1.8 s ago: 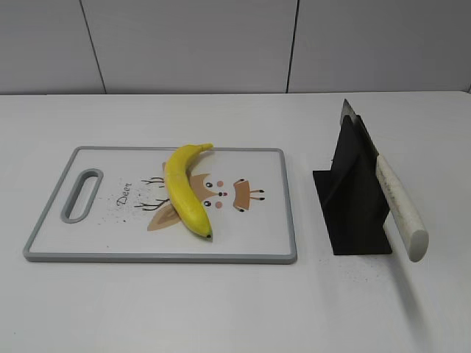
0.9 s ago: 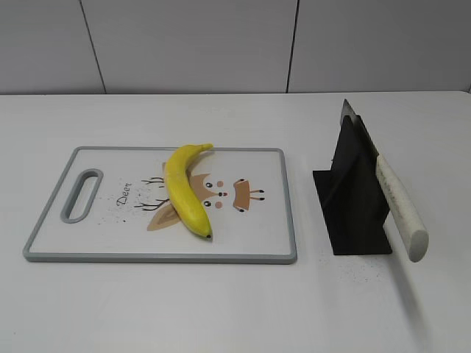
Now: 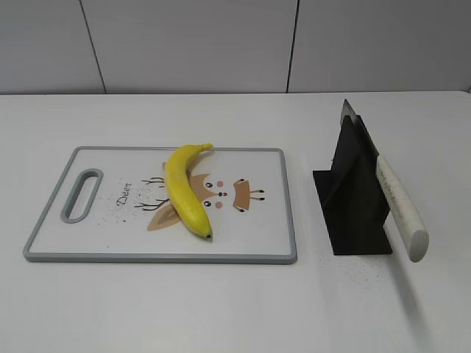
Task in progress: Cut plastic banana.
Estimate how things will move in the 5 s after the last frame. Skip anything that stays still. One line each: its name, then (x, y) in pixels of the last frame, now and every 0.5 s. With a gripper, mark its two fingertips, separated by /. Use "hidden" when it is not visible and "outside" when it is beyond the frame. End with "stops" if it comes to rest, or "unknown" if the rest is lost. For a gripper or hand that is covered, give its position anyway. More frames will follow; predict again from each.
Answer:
white-handled kitchen knife: (382, 175) (382, 175) (382, 175) (382, 175) (382, 175) (383, 176) (384, 176) (386, 176) (379, 113) (365, 56) (303, 63)
robot's right gripper: outside outside outside outside (417, 192)/outside (381, 221)/(430, 218) (387, 231)/(403, 230) (388, 232)/(405, 232) (399, 176)/(417, 176) (388, 100)/(402, 96) (356, 105)/(362, 96)

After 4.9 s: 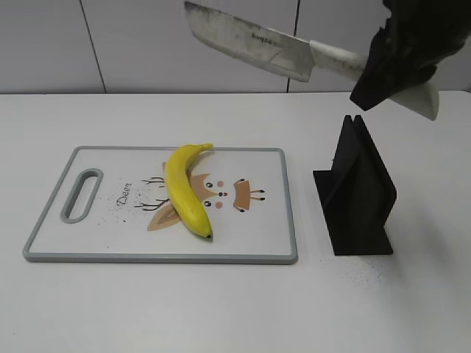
white-handled kitchen knife: (310, 60) (270, 80) (230, 100) (219, 113) (211, 113) (208, 115) (206, 116) (207, 131) (209, 150) (211, 168) (209, 157)
robot's left gripper: outside outside (7, 37)/(18, 85) (111, 70)/(107, 110) (127, 95)/(124, 122) (131, 110)/(128, 133) (131, 120)/(131, 120) (134, 155)/(134, 155) (145, 183)/(145, 183) (149, 190)/(149, 190) (147, 182)/(147, 182)
robot's right gripper: (360, 105)/(368, 96) (335, 94)/(336, 83) (300, 121)/(299, 112) (285, 126)/(283, 116) (274, 131)/(272, 122) (274, 131)/(271, 122) (272, 129)/(271, 120) (270, 156)/(269, 146) (270, 188)/(269, 179) (270, 193)/(270, 184) (270, 177)/(269, 168)

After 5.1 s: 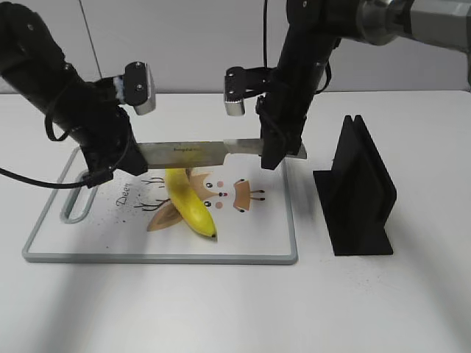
white-handled kitchen knife: (208, 153) (212, 126) (224, 93) (245, 57) (298, 29) (348, 77) (398, 125) (402, 137) (398, 142) (384, 167) (380, 170)
robot's left gripper: (145, 170)/(145, 173) (140, 103)/(140, 142) (100, 24)/(115, 68) outside/(6, 37) outside outside stops
robot's right gripper: (269, 169)/(268, 160) (271, 145)/(271, 136) (269, 133)/(269, 125) (279, 89)/(287, 83) (325, 67)/(339, 65) (408, 114)/(426, 113) (415, 172)/(433, 172) (408, 184)/(426, 185) (403, 186)/(421, 186) (388, 212)/(405, 212) (363, 207)/(419, 205)

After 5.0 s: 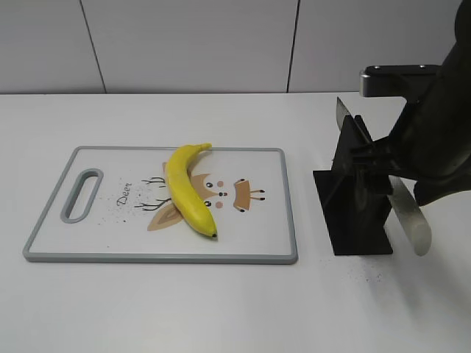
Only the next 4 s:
robot's right gripper: (365, 207)/(417, 205) (389, 175)/(447, 168) outside outside outside stops

